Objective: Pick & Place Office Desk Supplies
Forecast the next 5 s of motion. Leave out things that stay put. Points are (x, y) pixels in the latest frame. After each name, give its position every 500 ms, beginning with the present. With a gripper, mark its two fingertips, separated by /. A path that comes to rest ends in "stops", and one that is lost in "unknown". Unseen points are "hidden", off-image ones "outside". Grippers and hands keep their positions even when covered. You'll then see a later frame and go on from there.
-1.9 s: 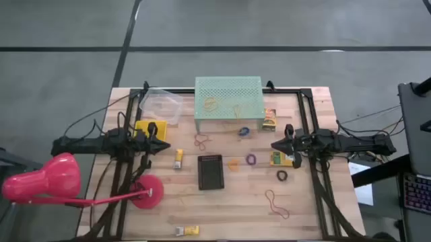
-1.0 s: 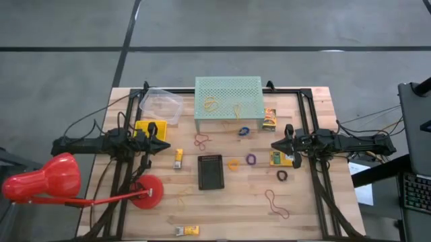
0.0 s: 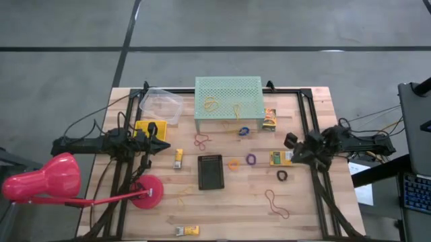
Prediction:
robot's right gripper: (292, 161)/(291, 160) (295, 150)/(294, 149) (294, 150)/(293, 148) (295, 154)/(294, 153) (297, 156)/(296, 155) (297, 149)/(296, 148) (295, 141)/(294, 139) (291, 137)/(290, 135) (293, 132)/(293, 131) (298, 129)/(297, 127) (298, 121)/(298, 119)

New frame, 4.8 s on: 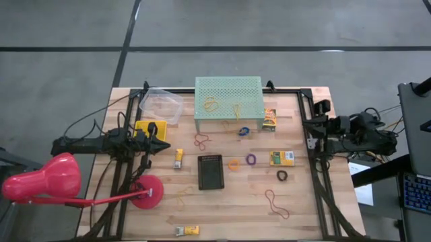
robot's right gripper: (301, 124)/(301, 122) (284, 122)/(285, 120) (275, 117)/(275, 116) (272, 116)/(273, 115) (263, 119)/(264, 117) (255, 122)/(256, 121) (243, 122)/(243, 121) (237, 129)/(237, 128) (236, 131)/(237, 130) (238, 134)/(238, 133) (251, 130)/(252, 129)

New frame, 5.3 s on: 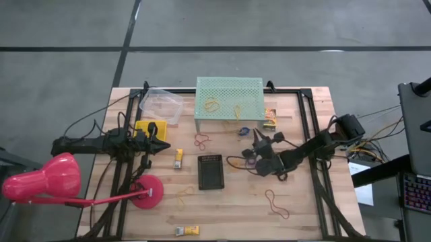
robot's right gripper: (254, 129)/(255, 129) (245, 131)/(249, 129) (241, 133)/(245, 130) (235, 134)/(242, 131) (236, 136)/(242, 132) (231, 141)/(236, 135) (232, 138)/(237, 134) (231, 127)/(237, 124) (229, 123)/(234, 120) (230, 126)/(231, 126) (230, 128)/(230, 128)

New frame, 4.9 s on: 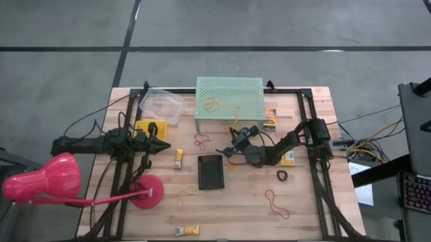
yellow rubber band: (236, 118) (234, 126) (233, 141) (234, 151) (222, 159) (209, 168) (210, 168) (209, 170) (207, 170) (208, 173) (209, 175)
robot's right gripper: (230, 128)/(230, 128) (231, 126)/(231, 126) (231, 143)/(231, 143) (232, 155)/(232, 155) (221, 165)/(221, 165) (207, 171)/(207, 171) (213, 171)/(213, 171) (215, 173)/(215, 173) (211, 172)/(211, 172) (209, 175)/(210, 170) (208, 171)/(208, 165)

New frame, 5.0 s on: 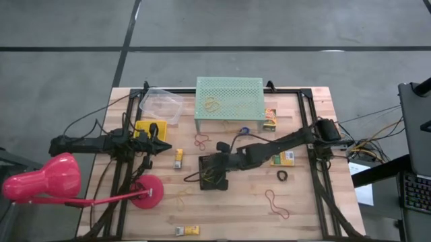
robot's right gripper: (208, 171)/(208, 165) (205, 151)/(205, 146) (211, 144)/(211, 140) (211, 123)/(212, 119) (217, 103)/(217, 99) (215, 107)/(215, 103) (214, 108)/(213, 104) (213, 111)/(213, 106) stops

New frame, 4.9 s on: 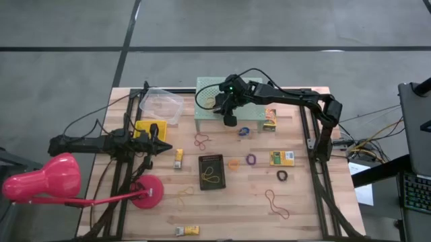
robot's right gripper: (214, 113)/(213, 109) (214, 113)/(214, 111) (215, 112)/(215, 112) (213, 108)/(213, 108) (212, 109)/(212, 109) (211, 110)/(211, 110) (210, 111)/(210, 108) (208, 110)/(208, 104) stops

